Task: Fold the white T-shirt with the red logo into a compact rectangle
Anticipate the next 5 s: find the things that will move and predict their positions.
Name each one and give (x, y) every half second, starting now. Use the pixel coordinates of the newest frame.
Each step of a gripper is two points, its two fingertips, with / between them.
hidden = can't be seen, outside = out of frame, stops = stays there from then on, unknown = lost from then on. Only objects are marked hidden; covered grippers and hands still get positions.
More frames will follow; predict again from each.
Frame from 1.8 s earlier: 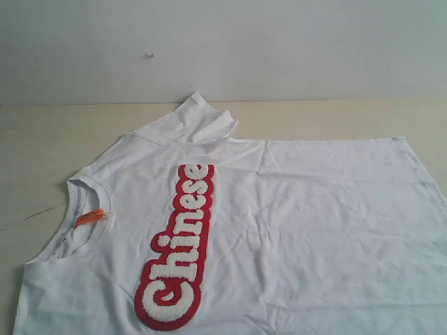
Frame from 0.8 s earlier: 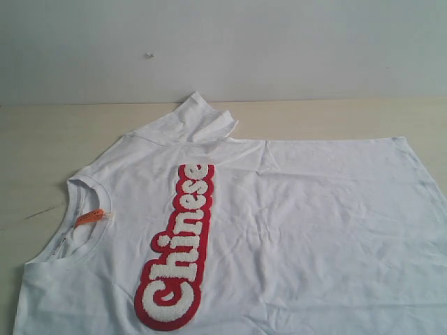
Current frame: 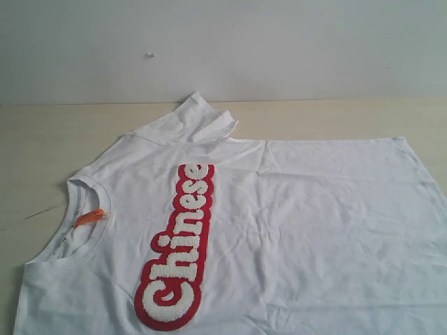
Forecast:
robot's left gripper: outside (30, 17)/(31, 17) (68, 165)/(67, 166) (84, 180)/(66, 225) (98, 185)/(80, 248) (83, 197)/(52, 255) (104, 203)/(74, 258) (95, 208)/(68, 259) (95, 212)/(67, 262) (91, 218)/(77, 246) (83, 223)/(82, 224)
robot's right gripper: outside outside (446, 150)/(446, 149) (443, 238)/(437, 195) outside/(429, 185) outside/(418, 209) (443, 275)/(415, 216) outside/(422, 210) (444, 280)/(418, 223) (433, 258)/(431, 254) (427, 237)/(427, 235)

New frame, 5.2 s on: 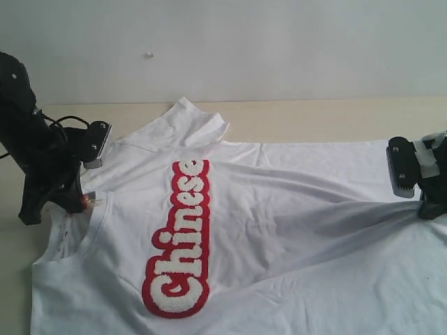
white T-shirt with red logo: (244, 233) (221, 201) (197, 170) (198, 169) (191, 193) (189, 216) (192, 214) stops
robot's left gripper: (81, 209)/(80, 210) (14, 151)/(13, 152) outside outside outside outside (26, 139)/(27, 140) (46, 133)/(56, 141) (27, 119)/(71, 148) outside/(44, 161) (14, 256)/(62, 228)
robot's right gripper: (425, 217)/(425, 215) (437, 160)/(437, 158) outside outside outside outside (383, 152)/(384, 151) (368, 145)/(374, 133) (360, 161)/(380, 128) (332, 173)/(362, 157) (320, 185)/(333, 183)

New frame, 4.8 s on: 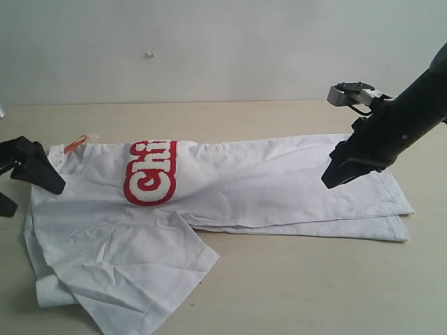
white T-shirt with red logo: (196, 215) (196, 215) (196, 215) (196, 215) (201, 215) (207, 206) (214, 192) (213, 193) (212, 195) stops
robot's left gripper: (16, 211)/(63, 189) (17, 292)/(67, 259) (50, 276)/(91, 237) (73, 279)/(105, 233) (88, 264)/(89, 263) (104, 228)/(104, 227) (91, 176)/(91, 175) (91, 189)/(91, 187) (91, 198)/(91, 196) (86, 209)/(99, 177) (85, 240)/(103, 209)
robot's right gripper: (324, 184)/(339, 180) (315, 185)/(330, 183) (315, 185)/(330, 183) (315, 185)/(330, 183) (315, 185)/(330, 183) (313, 183)/(328, 182) (313, 185)/(328, 183) (325, 204)/(340, 201) stops

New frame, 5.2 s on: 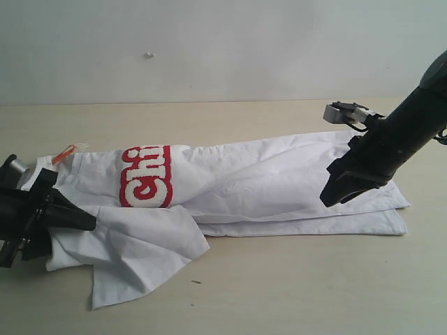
white T-shirt with red logo: (210, 200) (210, 198) (213, 192) (214, 187) (213, 186) (211, 184) stops
robot's left gripper: (83, 248)/(98, 225) (93, 243)/(94, 241) (105, 178)/(105, 177) (100, 177)/(100, 176) (104, 164)/(101, 127) (96, 155)/(94, 114) (74, 140)/(73, 110) (37, 146)/(38, 123) (78, 211)/(88, 188) (106, 228)/(126, 199) (120, 188)/(122, 184)

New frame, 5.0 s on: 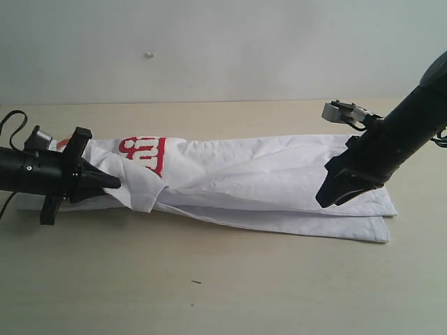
robot's left gripper: (120, 188)/(122, 184) (114, 125)/(123, 86) (112, 108)/(118, 86) (98, 150)/(99, 150) (146, 153)/(146, 153) (144, 115)/(168, 112) (100, 173)/(102, 173) (118, 183)/(121, 184) (122, 168)/(125, 169) (119, 144)/(141, 145) (93, 158)/(108, 158)

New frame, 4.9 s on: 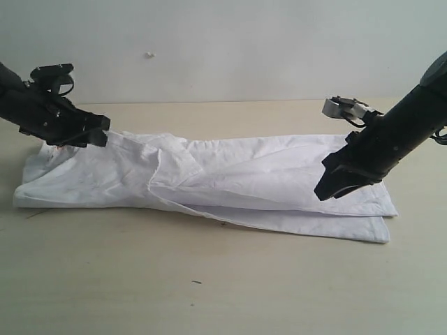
white T-shirt with red logo: (208, 180) (205, 182) (206, 202) (207, 202) (207, 203) (207, 203) (230, 204) (207, 206) (182, 181) (230, 170) (258, 195)
robot's left gripper: (90, 145)/(110, 144) (86, 191)/(96, 191) (69, 213)/(85, 214) (30, 171)/(58, 162) outside/(20, 170) (2, 214)/(33, 190) (72, 225)/(87, 216) (45, 215)/(50, 213) (27, 123)/(31, 119) (155, 71)/(159, 67) (253, 133)/(258, 130)
robot's right gripper: (316, 197)/(332, 195) (328, 215)/(344, 212) (354, 233)/(369, 228) (339, 175)/(354, 171) (319, 157)/(334, 152) (311, 157)/(325, 152) (311, 157)/(324, 152) (311, 157)/(324, 152) (308, 150)/(323, 146) (307, 149)/(321, 145) (306, 143)/(322, 140)

